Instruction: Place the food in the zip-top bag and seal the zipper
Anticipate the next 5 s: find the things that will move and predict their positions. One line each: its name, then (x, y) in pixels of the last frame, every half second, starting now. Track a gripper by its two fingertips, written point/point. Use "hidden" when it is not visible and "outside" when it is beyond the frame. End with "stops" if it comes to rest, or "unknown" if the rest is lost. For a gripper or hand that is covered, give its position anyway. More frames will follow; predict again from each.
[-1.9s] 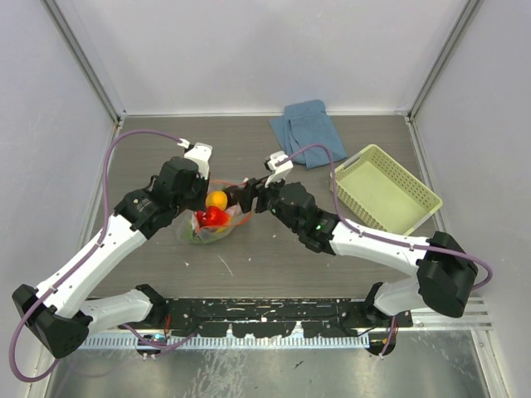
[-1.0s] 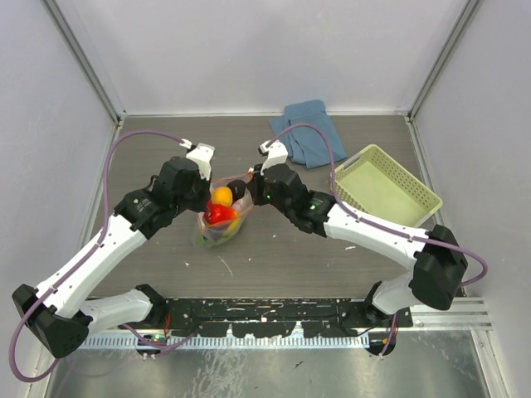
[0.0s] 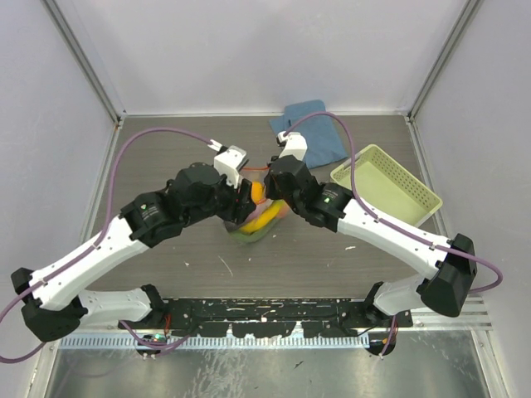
clear zip-top bag of food with orange zipper: (256, 206) (251, 209) (254, 210) (257, 209) (259, 210) (255, 214) (251, 218) (250, 222) (251, 222) (257, 219) (263, 216)
robot's left gripper: (240, 196)/(255, 204) (254, 197)/(268, 207) (246, 198)/(263, 209) (264, 206)/(269, 210) (262, 206)/(262, 207) (254, 209)/(254, 209) (257, 215)/(257, 216) (260, 219)/(260, 220) (265, 222)/(265, 222) (266, 223)/(266, 223) (250, 209)/(250, 209)
robot's right gripper: (266, 180)/(267, 180) (269, 180)/(270, 180) (272, 182)/(273, 182) (274, 181)/(276, 181) (276, 178)/(292, 176) (286, 190)/(308, 174) (281, 198)/(292, 178) (271, 189)/(274, 164) (268, 202)/(265, 176) (261, 193)/(260, 192) (276, 193)/(276, 193)

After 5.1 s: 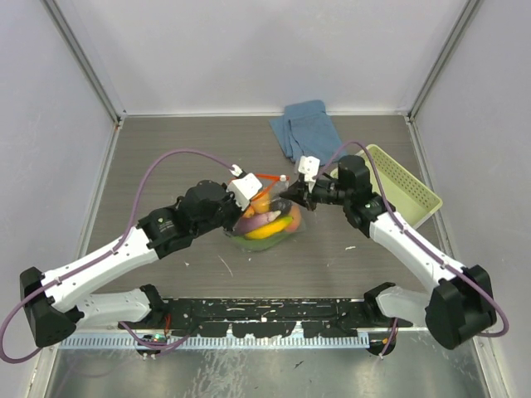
robot's left gripper: (246, 206)/(246, 206) (241, 195)/(255, 209) (262, 189)/(274, 203) (273, 198)/(273, 198) (268, 202)/(269, 202) (270, 203)/(270, 204) (264, 193)/(274, 209) (276, 183)/(286, 209) (289, 189)/(291, 205) (289, 200)/(289, 202) (281, 199)/(281, 201)
robot's right gripper: (280, 194)/(280, 194) (285, 197)/(285, 197) (285, 199)/(285, 199) (283, 206)/(286, 197) (279, 207)/(283, 194) (278, 196)/(278, 194) (281, 198)/(281, 198) (282, 201)/(282, 201) (282, 203)/(282, 203) (284, 203)/(284, 203) (287, 202)/(287, 202)

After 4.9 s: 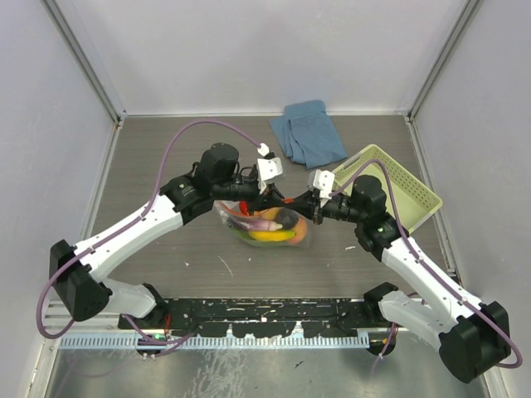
clear zip-top bag of food with orange zipper: (265, 219) (262, 221) (267, 215) (273, 208) (274, 204) (274, 209) (270, 210) (259, 203) stops
robot's left gripper: (283, 200)/(284, 202) (269, 198)/(269, 199) (253, 196)/(254, 197) (237, 197)/(239, 198) (225, 200)/(226, 200) (222, 211)/(223, 211) (219, 201)/(221, 201) (198, 200)/(214, 198) (158, 196)/(186, 188) (144, 218)/(168, 209) (142, 217)/(166, 207)
robot's right gripper: (286, 202)/(286, 202) (290, 197)/(290, 197) (297, 188)/(297, 188) (306, 181)/(306, 181) (311, 174)/(311, 174) (310, 179)/(310, 179) (297, 174)/(297, 174) (298, 157)/(314, 155) (332, 160)/(364, 160) (345, 179)/(376, 182) (345, 180)/(376, 183)

